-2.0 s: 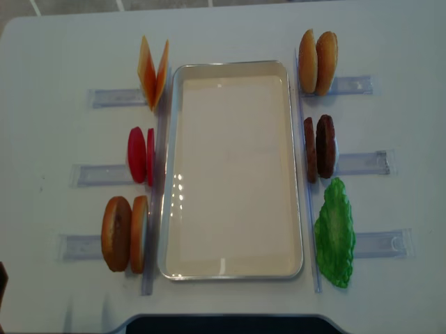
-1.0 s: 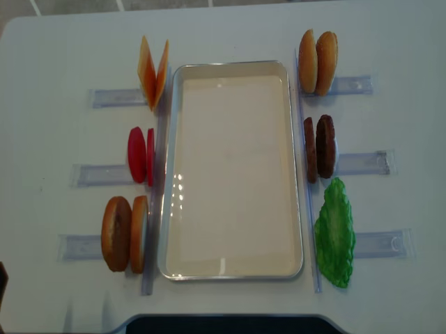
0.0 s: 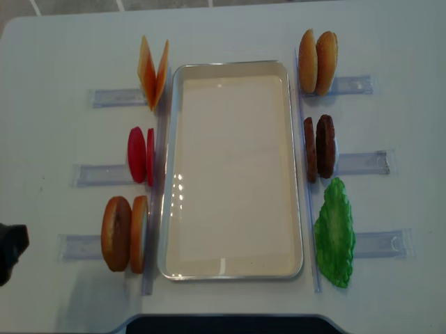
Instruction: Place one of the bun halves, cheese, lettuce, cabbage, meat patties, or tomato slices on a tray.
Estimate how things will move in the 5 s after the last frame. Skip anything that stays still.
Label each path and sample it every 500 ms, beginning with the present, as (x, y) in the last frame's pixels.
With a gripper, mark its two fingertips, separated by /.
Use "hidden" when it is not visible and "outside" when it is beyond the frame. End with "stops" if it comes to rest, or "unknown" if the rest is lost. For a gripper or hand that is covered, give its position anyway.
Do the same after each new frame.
black robot gripper: (26, 232)/(0, 241) (58, 180)/(19, 195) (66, 154)/(28, 169) (62, 161)/(24, 178) (73, 165)/(34, 182) (108, 167)/(69, 182) (116, 167)/(76, 181) (115, 167)/(75, 181) (118, 170)/(78, 183) (136, 187)/(96, 196) (154, 205)/(114, 209)

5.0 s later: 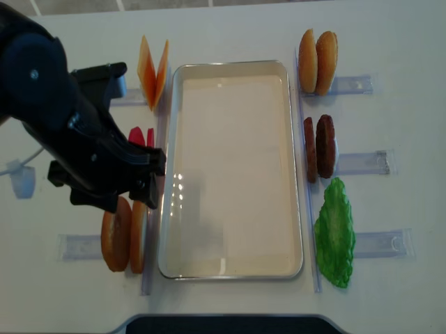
bun half with white cut face: (139, 235) (139, 235) (139, 235) (138, 235) (137, 235) (143, 230) (158, 217) (174, 204) (213, 182) (218, 195) (229, 192)
black robot gripper: (154, 205)/(114, 209) (152, 213)/(113, 214) (159, 219)/(121, 219) (152, 222)/(124, 220) (146, 225)/(127, 222) (147, 221)/(135, 219) (158, 208)/(148, 209) (169, 195)/(162, 200) (204, 175)/(197, 182) (212, 186)/(205, 192) (222, 184)/(216, 189)

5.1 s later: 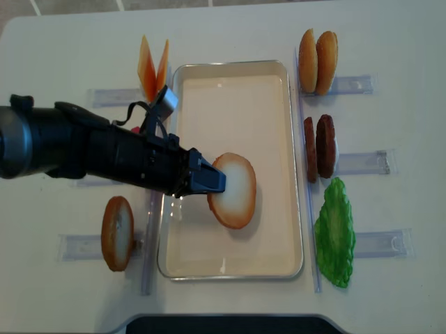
bun half with white cut face: (232, 191) (234, 198) (228, 201) (224, 204) (221, 211) stops
black robot gripper: (224, 183)/(218, 189) (227, 190)/(220, 196) (225, 191)/(212, 197) (222, 190)/(201, 198) (216, 183)/(190, 192) (186, 144)/(155, 144) (91, 119)/(52, 122) (51, 142)/(12, 146) (46, 241)/(4, 248) (34, 267)/(0, 273) (23, 269)/(0, 274)

